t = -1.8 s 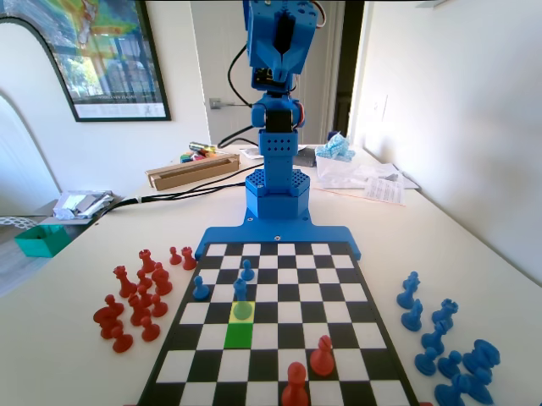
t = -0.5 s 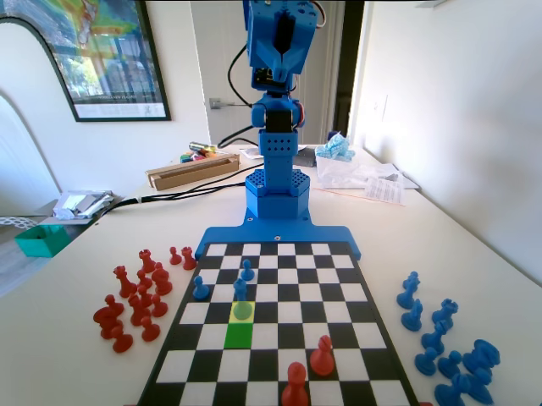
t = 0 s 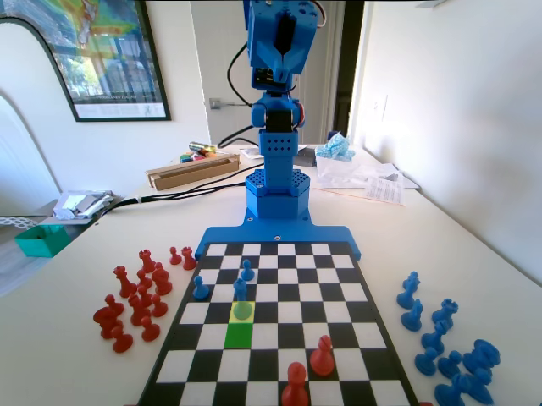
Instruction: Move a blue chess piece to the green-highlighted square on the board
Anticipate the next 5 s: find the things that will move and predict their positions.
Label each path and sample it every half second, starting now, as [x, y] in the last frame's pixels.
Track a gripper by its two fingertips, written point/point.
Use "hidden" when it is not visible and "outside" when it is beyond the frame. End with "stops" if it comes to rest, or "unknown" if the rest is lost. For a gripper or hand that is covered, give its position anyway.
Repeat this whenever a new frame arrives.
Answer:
gripper: [273, 98]/[273, 98] [255, 98]/[255, 98] [224, 202]/[224, 202] [239, 261]/[258, 265] [247, 287]/[270, 291] [236, 301]/[258, 304] [239, 306]/[261, 308] [237, 307]/[257, 309] [232, 315]/[252, 317] [230, 321]/[247, 323] [233, 322]/[248, 323]

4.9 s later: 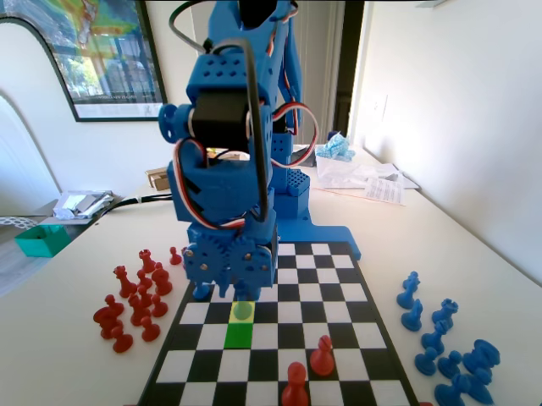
blue chess piece: [241, 300] [244, 299] [246, 297] [242, 306] [239, 318] [239, 322] stops
gripper: [233, 320]/[249, 321] [233, 320]/[238, 320] [241, 308]/[246, 309] [239, 314]/[244, 315] [232, 329]/[237, 330] [232, 338]/[242, 339] [233, 327]/[255, 330] [261, 223]/[285, 223] [271, 124]/[290, 124] [273, 128]/[288, 128] [269, 108]/[269, 108]

